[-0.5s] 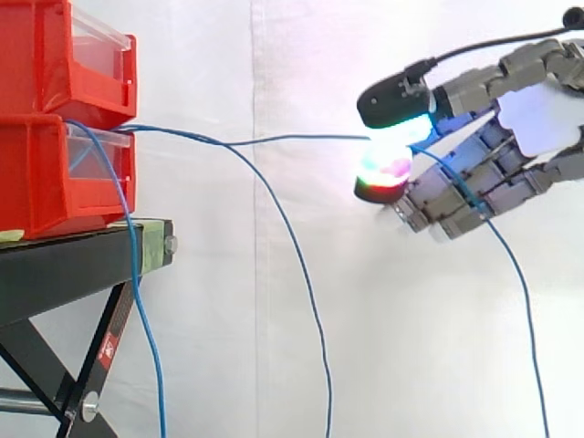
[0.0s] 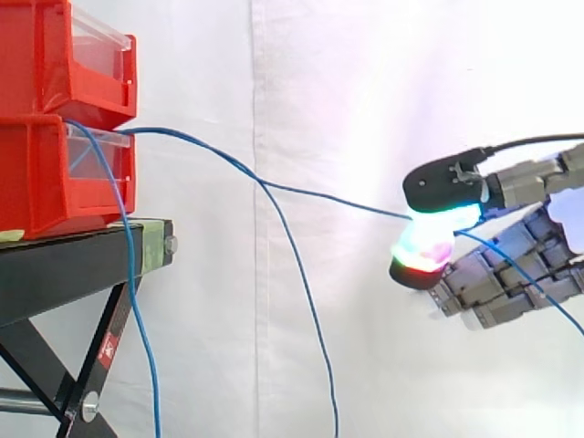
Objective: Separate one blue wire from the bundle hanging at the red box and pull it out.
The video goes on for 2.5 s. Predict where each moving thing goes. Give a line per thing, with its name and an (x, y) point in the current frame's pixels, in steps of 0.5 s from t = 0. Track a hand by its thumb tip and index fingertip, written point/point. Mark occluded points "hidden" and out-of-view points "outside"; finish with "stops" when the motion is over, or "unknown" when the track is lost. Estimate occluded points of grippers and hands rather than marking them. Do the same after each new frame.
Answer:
blue wire: (372, 209) (368, 244) (366, 251) (365, 244) stops
robot hand: (429, 225)/(428, 214) (471, 273)/(470, 261) (483, 285)/(485, 274) (478, 275)/(479, 264) stops

